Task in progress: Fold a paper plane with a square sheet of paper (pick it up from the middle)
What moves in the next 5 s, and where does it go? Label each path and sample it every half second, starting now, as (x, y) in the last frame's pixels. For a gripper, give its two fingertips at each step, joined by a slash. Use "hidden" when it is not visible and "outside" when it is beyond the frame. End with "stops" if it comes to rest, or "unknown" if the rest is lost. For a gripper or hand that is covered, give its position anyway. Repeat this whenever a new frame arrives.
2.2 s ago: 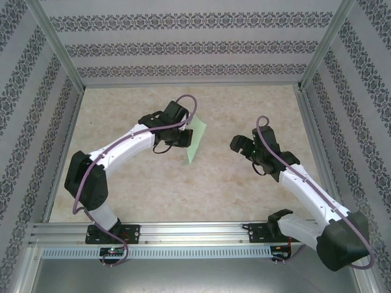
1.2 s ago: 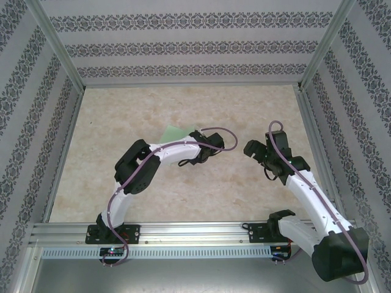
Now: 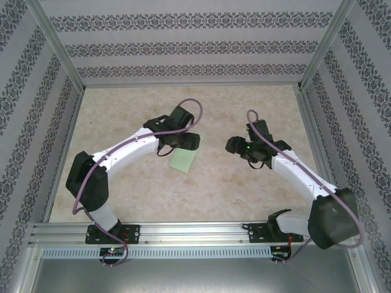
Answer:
light green paper sheet: (186, 154) (186, 154) (186, 154) (188, 157) (191, 159) (191, 159) (191, 159) (191, 159) (191, 159) (191, 159) (195, 162)
robot's left gripper: (180, 141)/(195, 143) (152, 151)/(158, 149) (155, 155)/(158, 153) (162, 156)/(164, 155) (179, 164)/(179, 164) (185, 159)/(185, 159) (182, 160)/(182, 160) (182, 160)/(183, 160) (184, 155)/(185, 155) (184, 159)/(184, 159) (186, 157)/(187, 157)
robot's right gripper: (229, 147)/(242, 153) (177, 144)/(180, 145) (171, 156)/(174, 157) (179, 167)/(182, 167) (191, 159)/(194, 160) (199, 164)/(205, 166) (198, 165)/(204, 168) (193, 170)/(199, 173) (194, 170)/(200, 173) (197, 173)/(198, 174) (202, 178)/(202, 178)

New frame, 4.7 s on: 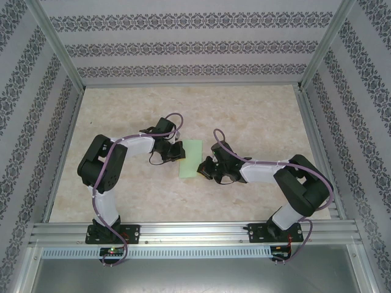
robot's right gripper: (197, 172)/(198, 173) (202, 179)/(204, 180) (201, 175)/(202, 176) (194, 167)/(194, 168) (193, 170)/(194, 171) (195, 175)/(197, 176) (195, 173)/(197, 175) (196, 173)/(196, 173) (194, 169)/(194, 169) (192, 168)/(192, 168) (190, 165)/(191, 165)

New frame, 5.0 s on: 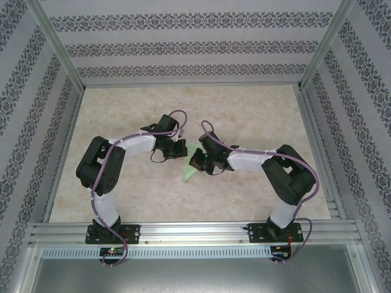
robot's left gripper: (186, 156)/(186, 156) (179, 168)/(179, 168) (181, 171)/(181, 171) (185, 173)/(185, 173) (185, 177)/(185, 177) (186, 178)/(186, 178) (186, 179)/(186, 179) (185, 177)/(185, 176) (186, 177)/(186, 177) stops

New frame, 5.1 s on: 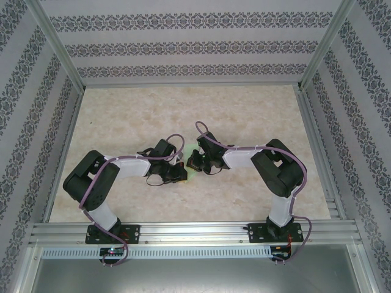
robot's left gripper: (187, 180)/(187, 180) (187, 180)/(187, 180) (186, 180)/(186, 180) (186, 180)/(186, 180) (185, 180)/(185, 180) (185, 172)/(185, 172) (187, 178)/(187, 178) stops

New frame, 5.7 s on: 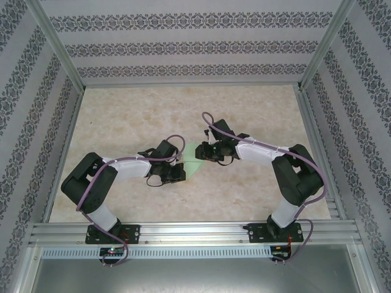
robot's right gripper: (196, 156)/(201, 157) (190, 167)/(193, 168) (191, 168)/(193, 169) (190, 169)/(193, 169) (192, 166)/(193, 166) (194, 166)/(195, 167) (200, 163)/(200, 163) (194, 159)/(194, 159) (196, 167)/(196, 167) (200, 160)/(200, 160) (195, 167)/(195, 167)

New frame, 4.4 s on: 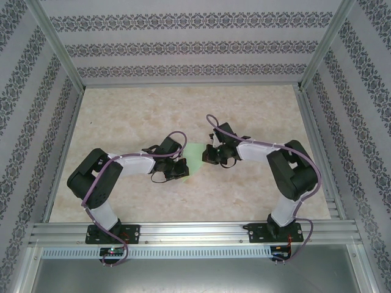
robot's left gripper: (187, 175)/(187, 175) (187, 175)/(187, 175) (191, 171)/(191, 171) (191, 174)/(191, 174) (187, 180)/(187, 180) (179, 187)/(179, 187) (186, 166)/(186, 166) (185, 165)/(185, 165) (182, 165)/(183, 165) stops
robot's right gripper: (203, 161)/(203, 161) (196, 167)/(196, 167) (195, 167)/(195, 167) (195, 167)/(196, 167) (196, 167)/(196, 167) (196, 167)/(196, 167) (192, 159)/(196, 160) (201, 154)/(207, 157) (198, 160)/(205, 163) (191, 160)/(196, 162) (191, 160)/(191, 160)

